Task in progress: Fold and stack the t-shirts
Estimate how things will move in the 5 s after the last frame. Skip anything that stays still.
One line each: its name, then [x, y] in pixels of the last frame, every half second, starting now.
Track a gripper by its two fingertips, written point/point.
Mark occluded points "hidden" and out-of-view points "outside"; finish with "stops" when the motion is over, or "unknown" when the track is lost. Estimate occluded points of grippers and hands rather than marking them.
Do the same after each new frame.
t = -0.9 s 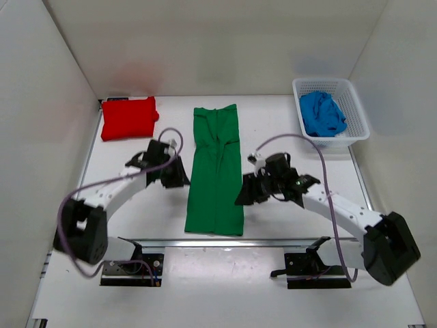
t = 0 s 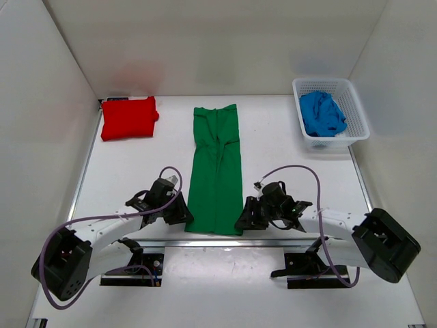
green t-shirt: [216, 172] [215, 175] [214, 170] [215, 157] [216, 155] [216, 155] [216, 158] [214, 166] [213, 175] [212, 164] [212, 154]
robot's left gripper: [188, 220]/[193, 218] [192, 232]/[192, 232] [186, 203]/[186, 203] [194, 166]/[195, 165] [181, 159]/[185, 154] [185, 191]/[190, 187] [191, 188]/[194, 186] [192, 198]/[192, 198] [188, 223]/[188, 223] [188, 157]/[188, 157] [178, 139]/[187, 128]
robot's right gripper: [235, 226]/[242, 227] [236, 239]/[237, 239] [234, 208]/[235, 209] [235, 166]/[236, 166] [239, 157]/[245, 161] [237, 196]/[246, 200] [236, 191]/[237, 192] [235, 194]/[236, 194] [240, 223]/[241, 224] [232, 152]/[234, 153] [237, 135]/[245, 137]

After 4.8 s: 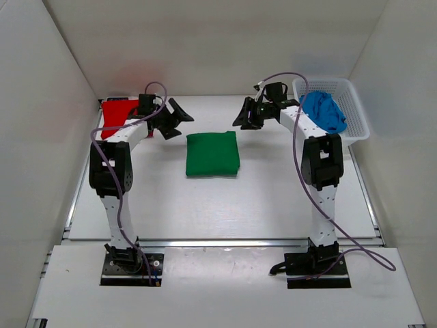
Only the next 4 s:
green t-shirt: [212, 154] [212, 154] [212, 154] [211, 154] [179, 131] [155, 117] [141, 111] [133, 115] [132, 116]
robot's left gripper: [181, 132]/[192, 120] [182, 150]/[188, 146] [184, 155]/[201, 151] [193, 156]/[193, 156] [168, 115]/[168, 115] [142, 103]/[142, 103] [128, 95]/[128, 95] [103, 99]/[113, 97] [119, 110]/[138, 102]
robot's right gripper: [233, 125]/[240, 128] [249, 145]/[257, 146] [255, 157]/[262, 158] [261, 154]/[267, 156] [258, 148]/[263, 149] [249, 138]/[252, 139] [242, 143]/[244, 145] [236, 149]/[239, 150] [242, 156]/[245, 157]

